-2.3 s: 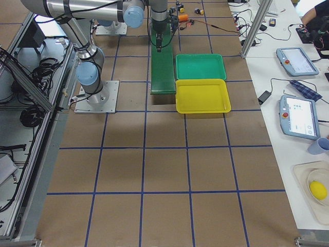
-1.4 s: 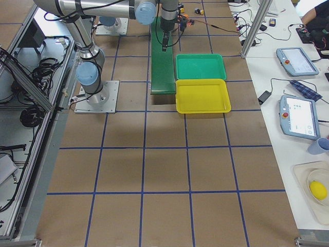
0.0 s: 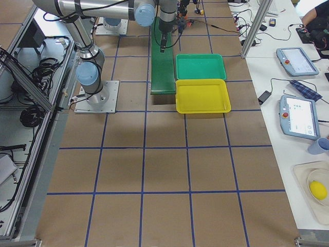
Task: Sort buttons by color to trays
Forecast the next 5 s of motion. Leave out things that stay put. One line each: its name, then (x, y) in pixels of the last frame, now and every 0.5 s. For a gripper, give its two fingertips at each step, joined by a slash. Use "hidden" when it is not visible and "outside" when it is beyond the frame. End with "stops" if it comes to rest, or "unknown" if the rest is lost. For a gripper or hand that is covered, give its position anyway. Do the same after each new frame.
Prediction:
plain orange cylinder: (182, 18) (179, 10) hidden hidden hidden hidden hidden hidden hidden hidden hidden
robot's left gripper: (181, 17)/(182, 20) (178, 10)/(181, 13) (167, 12)/(172, 15) (156, 18)/(160, 21) (159, 17)/(167, 22) (164, 3)/(170, 9) outside/(172, 3) (174, 4)/(176, 9) (172, 7)/(175, 13) (172, 9)/(174, 12) (171, 4)/(173, 7)
robot's right gripper: (163, 42)/(162, 52) (163, 42)/(162, 52) (162, 43)/(161, 53) (160, 43)/(159, 53) (159, 44)/(158, 54) (159, 44)/(158, 54) stops

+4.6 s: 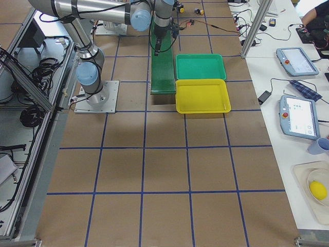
plain orange cylinder: hidden hidden hidden (162, 39) (162, 40) (162, 41) (162, 43) (162, 45) (162, 47) (162, 48) (162, 50)
robot's left gripper: (172, 7)/(174, 11) (172, 3)/(174, 7) (173, 11)/(173, 15) (166, 19)/(165, 23) (168, 15)/(165, 22) (175, 0)/(174, 6) outside/(166, 2) (167, 4)/(163, 8) (166, 7)/(163, 10) (165, 5)/(163, 8) (171, 8)/(167, 11)
robot's right gripper: (157, 45)/(156, 56) (157, 45)/(156, 56) (157, 45)/(156, 56) (157, 46)/(156, 56) (157, 46)/(156, 56) (158, 45)/(157, 56) (160, 45)/(159, 55) (163, 45)/(159, 54) stops

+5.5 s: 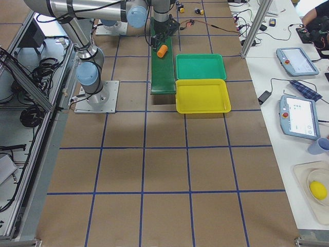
plain orange cylinder: (162, 51) (162, 53) (162, 55) (162, 57) (162, 59) (163, 60) (163, 62) (163, 64) (163, 67) (163, 69) (163, 71)
green push button: (161, 38) (161, 40) (161, 41) (161, 43) (161, 44) (161, 46) (161, 48) (161, 50) stops
robot's left gripper: (165, 19)/(160, 21) (170, 14)/(163, 18) outside/(176, 4) outside/(179, 3) outside/(177, 3) (181, 2)/(176, 5) (180, 3)/(178, 5) outside (171, 6)/(170, 7) (163, 14)/(160, 15) (163, 16)/(157, 18)
robot's right gripper: (163, 43)/(156, 52) (160, 45)/(158, 55) (160, 45)/(158, 55) (160, 45)/(159, 55) (161, 43)/(160, 53) (161, 43)/(161, 53) (163, 42)/(163, 52) (165, 41)/(166, 50) (164, 42)/(166, 51) (165, 46)/(167, 55) (164, 49)/(165, 56)

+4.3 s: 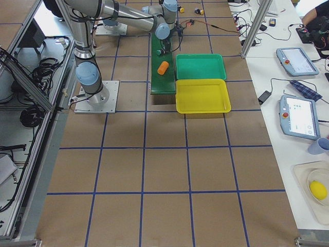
plain orange cylinder: (163, 68) (163, 70) (163, 72) (163, 74) (163, 77) (163, 79) (164, 81) (164, 83) (164, 85) (164, 88) (164, 96)
orange cylinder with white print: hidden hidden hidden (161, 40) (162, 42) (162, 43) (162, 45) (162, 46) (162, 48) (162, 49) (162, 51)
green push button: (161, 52) (162, 52) (162, 51) (164, 51) (177, 56) (191, 60) (194, 64) (194, 69) stops
yellow push button: (181, 9) (181, 9) (181, 9) (181, 9) (181, 9) (181, 9) (177, 6) (173, 2) (167, 7) (162, 19) hidden
robot's left gripper: (166, 11)/(163, 13) (161, 17)/(157, 18) (168, 10)/(160, 14) outside/(172, 2) (183, 0)/(178, 4) (182, 6)/(178, 10) (179, 9)/(178, 11) (175, 1)/(173, 2) (165, 8)/(164, 10) (162, 19)/(162, 21) (161, 21)/(160, 25)
robot's right gripper: (164, 45)/(166, 54) (164, 47)/(166, 56) (163, 51)/(164, 55) (167, 49)/(168, 53) (184, 50)/(185, 55) (198, 57)/(198, 61) (200, 62)/(199, 66) (199, 66)/(198, 71) (201, 64)/(199, 73) (199, 60)/(196, 69) (192, 45)/(189, 55)

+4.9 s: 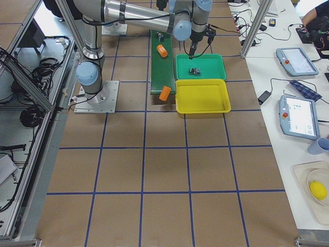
plain orange cylinder: (165, 93) (161, 106) (157, 116) (154, 116) stops
orange cylinder with white print: (162, 51) (162, 53) (162, 55) (162, 56) (162, 58) (162, 60) (163, 62) (163, 63) (163, 65) (163, 67) (163, 69)
green push button: (160, 37) (160, 38) (160, 40) (160, 41) (161, 43) (161, 45) (161, 47) (161, 48) (161, 50) (161, 52) (161, 53)
yellow push button: hidden hidden (199, 11) (199, 11) (198, 10) (196, 9) (188, 7) (179, 6) hidden hidden hidden
robot's left gripper: (160, 21)/(160, 25) (170, 11)/(170, 16) outside/(190, 5) (199, 4)/(198, 9) (198, 10)/(198, 15) (197, 11)/(197, 14) (189, 6)/(188, 8) (172, 10)/(172, 12) (161, 17)/(161, 20) (161, 18)/(161, 22) outside/(170, 6)
robot's right gripper: (194, 49)/(191, 58) (182, 39)/(176, 49) (177, 40)/(170, 49) (173, 41)/(165, 49) (169, 43)/(159, 50) (169, 43)/(159, 50) (169, 44)/(158, 51) (169, 46)/(157, 51) (169, 44)/(157, 49) (169, 46)/(158, 50) (169, 50)/(158, 52)

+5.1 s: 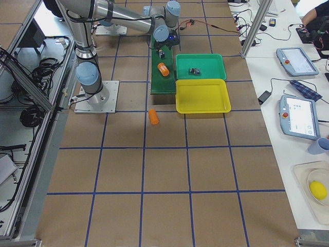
orange cylinder with white print: (163, 69) (163, 71) (164, 73) (164, 75) (164, 77) (164, 79) (164, 81) (164, 83) (164, 85) (164, 88) (168, 103)
green push button: (161, 54) (162, 55) (163, 56) (170, 54) (181, 54) (192, 55) (196, 57) (200, 59) (203, 61) stops
yellow push button: hidden hidden hidden hidden hidden (162, 49) (162, 51) (162, 52) (162, 54) (162, 56) (162, 57)
robot's left gripper: outside/(171, 4) outside outside outside stops
robot's right gripper: (169, 50)/(158, 53) (168, 54)/(157, 56) (168, 58)/(161, 60) (171, 55)/(167, 56) (177, 54)/(173, 56) (197, 58)/(193, 61) (201, 59)/(196, 65) (201, 50)/(196, 59) (187, 39)/(183, 49) (171, 43)/(169, 52) (169, 49)/(167, 58)

